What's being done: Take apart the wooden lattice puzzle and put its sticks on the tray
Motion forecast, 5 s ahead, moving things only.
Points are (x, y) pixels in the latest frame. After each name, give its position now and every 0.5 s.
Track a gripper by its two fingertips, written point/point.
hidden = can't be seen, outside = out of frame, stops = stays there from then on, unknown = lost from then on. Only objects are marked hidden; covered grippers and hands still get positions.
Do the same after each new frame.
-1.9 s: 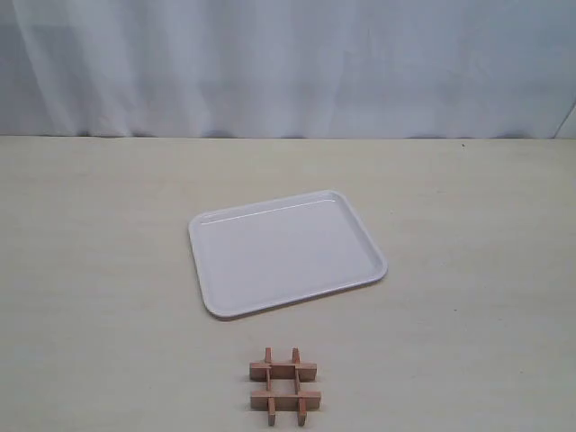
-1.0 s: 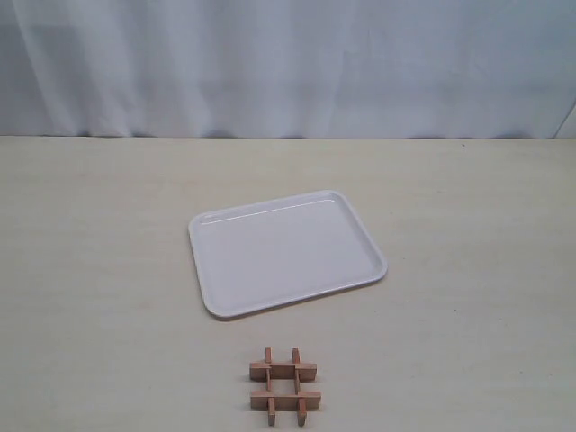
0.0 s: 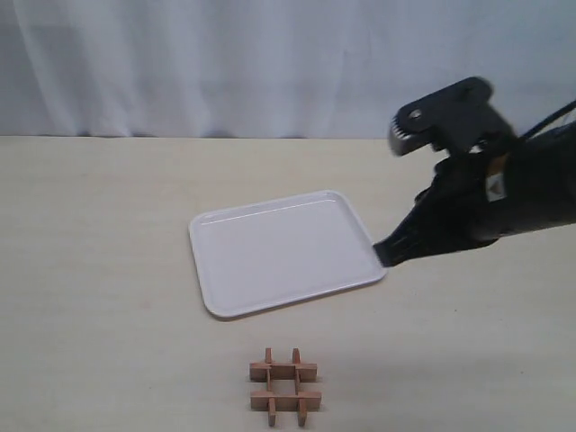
notched wooden stick: (283, 371) (283, 371) (283, 371) (283, 371) (283, 371) (283, 371) (283, 371) (283, 372) (279, 358) (289, 285) (307, 207)
robot's right gripper: (418, 222)/(421, 220) (340, 282)/(341, 279) (347, 313)/(347, 310) (332, 355)/(329, 330) (319, 377)/(317, 352) (311, 375)/(310, 351) (316, 385)/(315, 361) (319, 391)/(318, 377) (316, 377)/(315, 370) (310, 297)/(311, 291) (335, 234)/(338, 230)

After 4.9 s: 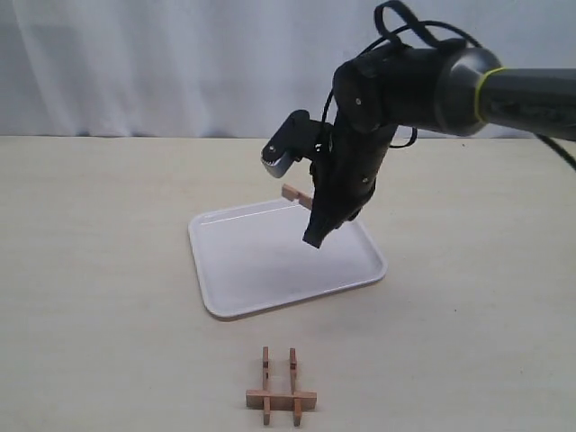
notched wooden stick: (305, 201) (314, 234) (320, 232) hidden hidden hidden hidden (320, 235) stops
notched wooden stick: (281, 401) (281, 401) (281, 401) (281, 401) (281, 401) (281, 400) (282, 399) (282, 398) (282, 394) (281, 380) (248, 228)
robot's right gripper: (331, 223)/(334, 219) (336, 255)/(338, 251) (339, 253)/(343, 248) (326, 244)/(352, 219) (322, 305)/(336, 265) (333, 420)/(331, 364) (308, 425)/(307, 372) (309, 410)/(309, 387) (315, 408)/(314, 400) (310, 390)/(310, 382) (265, 248)/(267, 243)

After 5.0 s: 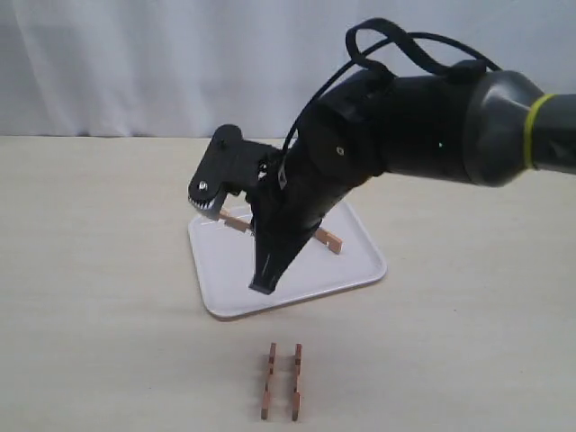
notched wooden stick: (248, 228) (268, 234) (288, 240) (292, 245) (291, 250) stops
notched wooden stick: (296, 382) (296, 382) (296, 382) (296, 382) (296, 382) (296, 382) (296, 382) (296, 382) (296, 382) (303, 381) (267, 229)
robot's right gripper: (265, 248)/(267, 243) (300, 265)/(304, 261) (308, 265)/(312, 262) (305, 267)/(309, 264) (305, 271)/(310, 268) (294, 271)/(316, 254) (288, 252)/(317, 233) (301, 333)/(335, 316) (280, 372)/(319, 354) (298, 373)/(303, 370) (259, 219)/(264, 217)

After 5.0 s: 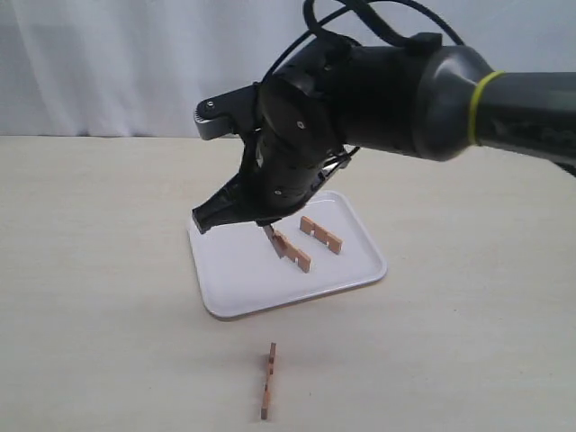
notched wooden stick: (267, 229) (256, 247) (259, 253) (261, 257) stops
notched wooden stick: (268, 381) (268, 381) (268, 381) (268, 381) (268, 381) (268, 381) (268, 381) (268, 381) (268, 381) (260, 360) (241, 307)
robot's right gripper: (259, 219)/(264, 217) (250, 240)/(255, 238) (255, 253)/(259, 251) (249, 254)/(263, 247) (235, 233)/(264, 221) (257, 244)/(285, 231) (234, 272)/(262, 257) (282, 321)/(316, 311) (254, 370)/(289, 361) (256, 387)/(284, 379) (253, 256)/(258, 254)

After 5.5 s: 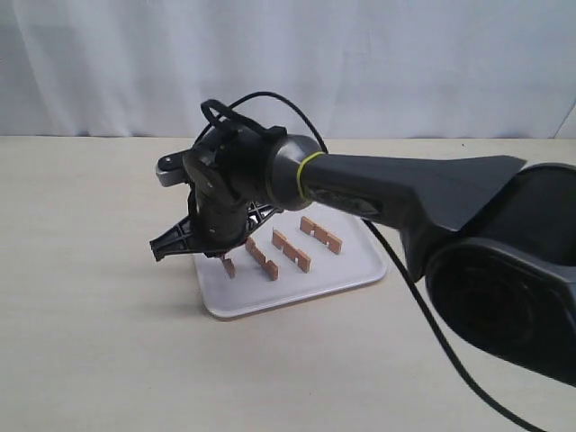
robot's right gripper: (216, 249)/(221, 247) (229, 256)/(233, 254) (224, 252)/(229, 250) (212, 255)/(239, 246) (215, 206)/(230, 201) (272, 220)/(275, 219) (434, 228)/(438, 228) (556, 260)/(561, 260) outside outside outside

